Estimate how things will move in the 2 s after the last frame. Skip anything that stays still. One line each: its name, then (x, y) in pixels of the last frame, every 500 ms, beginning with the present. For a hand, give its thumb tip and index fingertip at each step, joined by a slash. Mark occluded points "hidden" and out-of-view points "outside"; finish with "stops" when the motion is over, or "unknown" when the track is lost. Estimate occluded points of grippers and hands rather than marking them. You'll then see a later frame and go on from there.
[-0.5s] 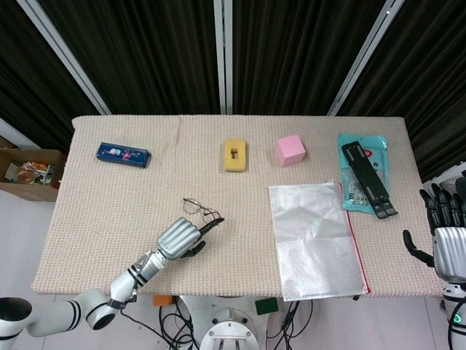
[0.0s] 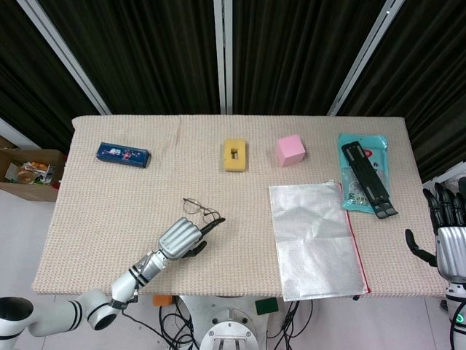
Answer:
left robot hand: (205, 242)/(225, 219) (212, 238)/(232, 215) (194, 228)/(210, 203) (187, 225)/(202, 204) (190, 225)/(204, 200)

